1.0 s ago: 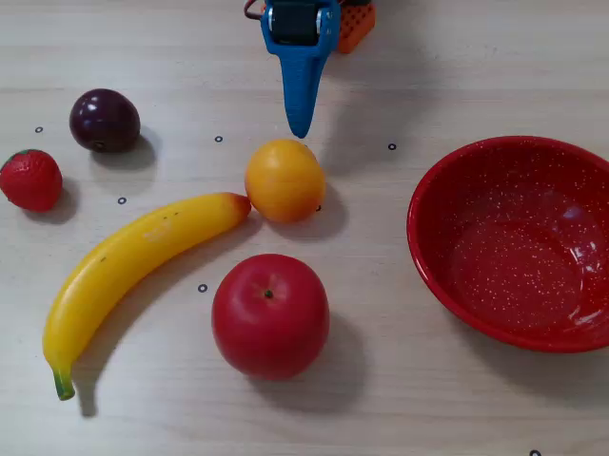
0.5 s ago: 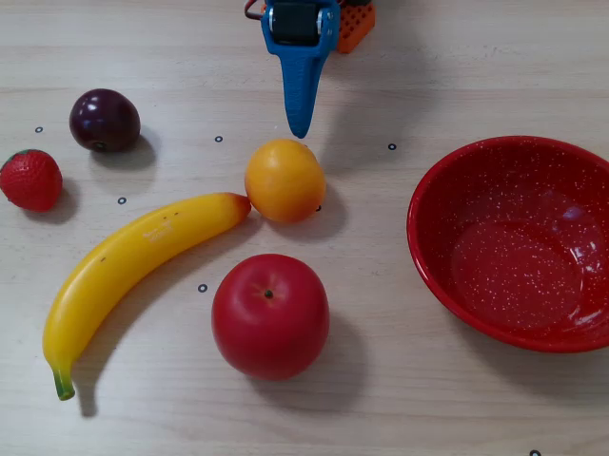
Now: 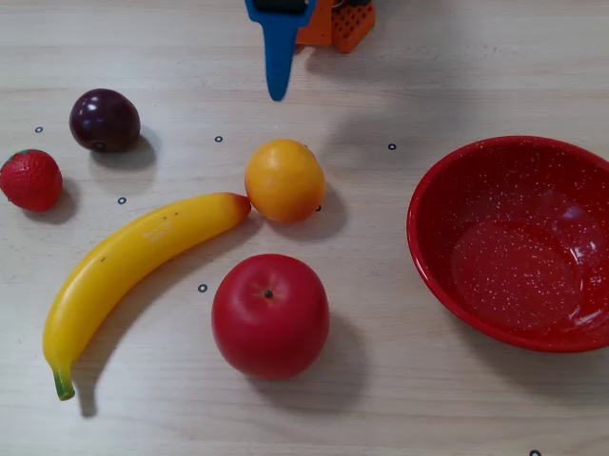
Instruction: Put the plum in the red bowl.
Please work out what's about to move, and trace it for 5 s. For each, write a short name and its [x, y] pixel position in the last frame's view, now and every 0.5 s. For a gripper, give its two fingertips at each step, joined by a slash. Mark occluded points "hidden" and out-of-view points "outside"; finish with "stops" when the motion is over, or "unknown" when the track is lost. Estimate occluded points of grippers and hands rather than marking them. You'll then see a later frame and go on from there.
dark purple plum: [105, 121] [105, 121] [105, 121] [105, 121] [105, 121] [105, 121] [104, 123] [102, 130] [102, 126] [75, 86] [142, 82]
blue gripper: [277, 99]/[278, 93] [165, 85]/[168, 79] [117, 101]/[126, 66] [85, 114]/[98, 54] [92, 130]/[103, 72] [97, 144]/[103, 84] [102, 162]/[103, 96] [108, 171]/[106, 105] [105, 170]/[100, 104] [74, 133]/[75, 65] [144, 130]/[143, 67]

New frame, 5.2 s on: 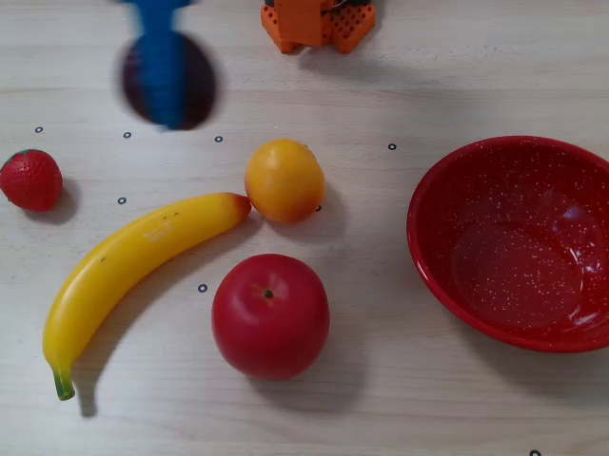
dark purple plum: [168, 81] [486, 34] [519, 188] [497, 265] [534, 236] [549, 219] stops
blue gripper: [172, 128]/[170, 68] [526, 59]/[447, 28] [564, 239]/[481, 177] [580, 254]/[485, 190] [531, 174]/[497, 150] [382, 49]/[378, 46] [285, 29]/[286, 25] [279, 75]/[280, 70] [290, 134]/[291, 126] [297, 135]/[297, 127] [303, 136]/[303, 128]

